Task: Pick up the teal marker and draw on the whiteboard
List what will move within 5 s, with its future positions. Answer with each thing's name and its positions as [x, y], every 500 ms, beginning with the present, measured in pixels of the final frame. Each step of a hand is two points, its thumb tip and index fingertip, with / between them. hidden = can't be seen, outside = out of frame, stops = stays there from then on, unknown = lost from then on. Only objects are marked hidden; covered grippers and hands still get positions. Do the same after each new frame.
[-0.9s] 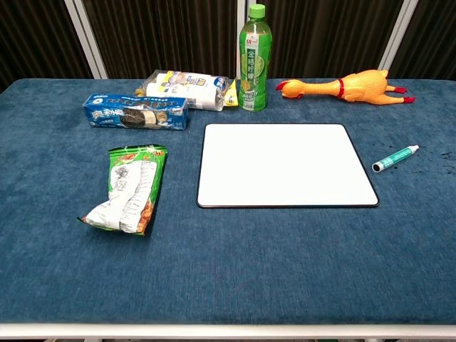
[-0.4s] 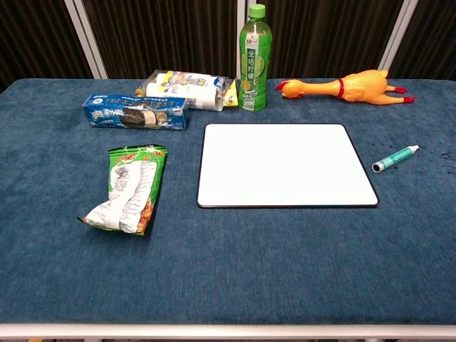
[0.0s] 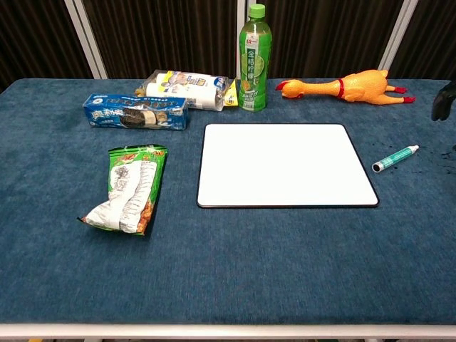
teal marker: [395, 159] [395, 159] [394, 158] [395, 157] [394, 151] [358, 126] [301, 120] [278, 121] [252, 136] [261, 134] [267, 135]
robot hand: [455, 131]/[435, 118] [389, 170]/[375, 152] [385, 170]/[376, 155] [388, 168]/[385, 160] [385, 160]/[380, 152] [352, 124]/[352, 115] [297, 108]/[303, 103] [273, 108]/[281, 103] [245, 124]/[252, 117] [255, 121]/[262, 115] [260, 123]/[268, 117]

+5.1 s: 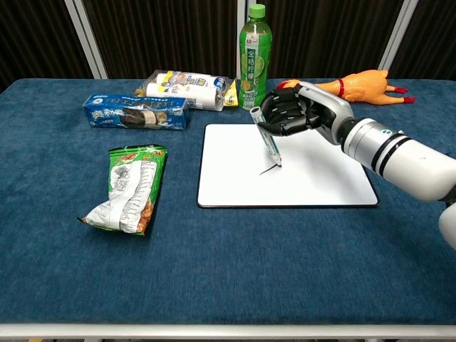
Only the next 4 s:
teal marker: [266, 136] [309, 133] [276, 136] [262, 142] [274, 148] [325, 142] [390, 142] [407, 156] [395, 151]
robot hand: [259, 125]/[267, 118] [299, 123]/[304, 117] [265, 126]/[271, 120] [251, 133]/[256, 126] [261, 141]/[265, 133] [314, 141]/[316, 131] [379, 150]/[378, 140] [416, 143]/[410, 129] [430, 105]/[424, 82]

